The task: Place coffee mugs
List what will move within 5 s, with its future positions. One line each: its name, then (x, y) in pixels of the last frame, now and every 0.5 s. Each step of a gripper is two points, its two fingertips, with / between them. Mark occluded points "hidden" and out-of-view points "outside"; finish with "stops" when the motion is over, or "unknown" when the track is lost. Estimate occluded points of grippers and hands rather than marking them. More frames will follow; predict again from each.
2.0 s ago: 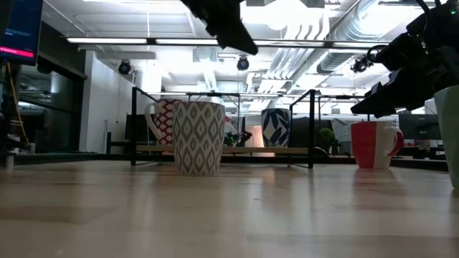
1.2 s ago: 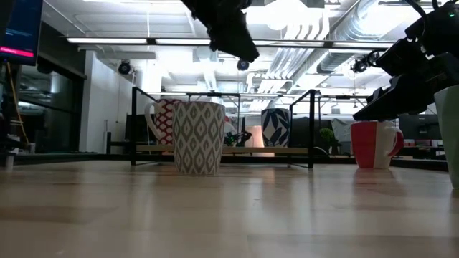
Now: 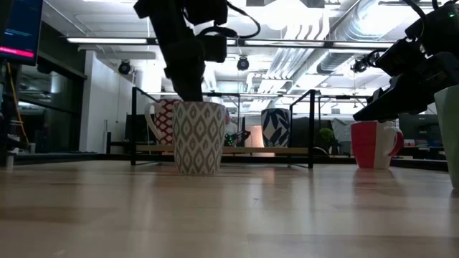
gray patterned mug: (199, 138) (201, 137) (201, 138) (201, 138) (202, 137) (202, 137) (197, 137) (189, 137) (189, 137) (197, 137) (199, 136)
robot's left gripper: (202, 117)/(202, 115) (204, 119)/(205, 118) (221, 103)/(219, 103) (203, 111)/(201, 110) (194, 112)/(195, 110) (193, 112)/(195, 111) (185, 117)/(188, 116) (182, 135)/(185, 135) (184, 135)/(186, 135) (202, 131)/(204, 131) (203, 131)/(203, 131)

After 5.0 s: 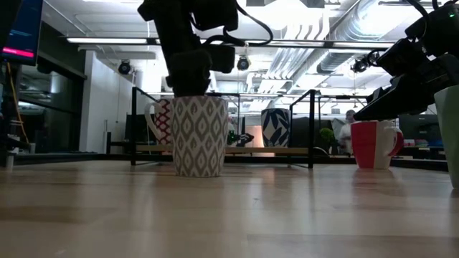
gray patterned mug: (199, 136) (204, 115) (209, 94) (207, 91) (193, 109) (177, 115) (178, 121) (179, 127) stops
robot's left gripper: (203, 131)/(203, 131) (220, 100)/(220, 100) (221, 83)/(221, 83) (197, 82)/(197, 82) (190, 105)/(190, 105) (173, 110)/(173, 110) (173, 116)/(173, 116) (176, 122)/(176, 122) (175, 123)/(175, 123) (175, 115)/(177, 115) (176, 82)/(179, 80)

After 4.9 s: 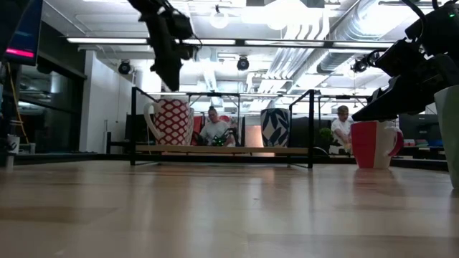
robot's left gripper: (174, 92)/(177, 91) (148, 50)/(148, 45) (78, 43)/(75, 32) (79, 62)/(70, 50) (110, 57)/(103, 47) (119, 59)/(111, 51) (127, 58)/(122, 53) (126, 64)/(122, 60) (122, 77)/(117, 73) stops
robot's right gripper: (359, 116)/(354, 118) (357, 109)/(351, 112) (348, 88)/(344, 93) (348, 38)/(342, 45) outside outside outside outside outside/(282, 12) (372, 14)/(356, 27) (455, 72)/(437, 78)

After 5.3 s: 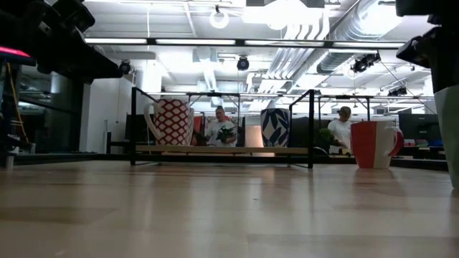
green mug: (458, 137) (458, 137) (458, 137) (452, 138) (366, 113) (295, 87) (277, 95) (279, 112) (281, 123) stops
robot's right gripper: outside/(445, 96) outside/(449, 118) (457, 138)/(441, 140) (426, 136)/(417, 137) (341, 110)/(341, 110) (284, 80)/(284, 80) (269, 93)/(269, 93) (275, 116)/(275, 116) (279, 120)/(279, 120) (278, 123)/(278, 123) (279, 124)/(279, 124)

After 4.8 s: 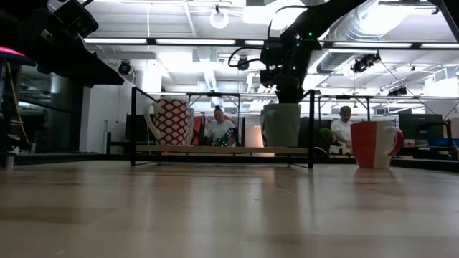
red and white two-tone mug: (375, 145) (375, 145) (375, 145) (375, 145) (375, 145) (375, 145) (375, 145) (375, 145) (375, 139) (365, 109) (320, 56)
robot's right gripper: (279, 124)/(279, 124) (279, 124)/(279, 124) (278, 124)/(279, 124) (280, 106)/(281, 107) (317, 80)/(318, 82) (350, 97)/(352, 98) (362, 126)/(363, 127) (363, 140)/(365, 140) (362, 152)/(362, 152) (352, 110)/(352, 110) (303, 51)/(303, 51)

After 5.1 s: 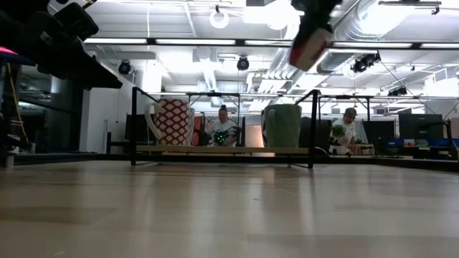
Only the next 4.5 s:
red and white two-tone mug: (311, 46) (266, 65) (246, 88) (234, 108) (226, 112) (229, 116) (229, 118) (227, 119) (224, 124) (224, 124)
robot's right gripper: (291, 49)/(291, 49) (248, 66)/(248, 67) (230, 95)/(230, 95) (225, 115)/(225, 115) (223, 119)/(223, 119) (234, 122)/(234, 122) (240, 126)/(239, 126) (239, 128)/(238, 128) (234, 133)/(231, 133) (234, 133)/(230, 132)

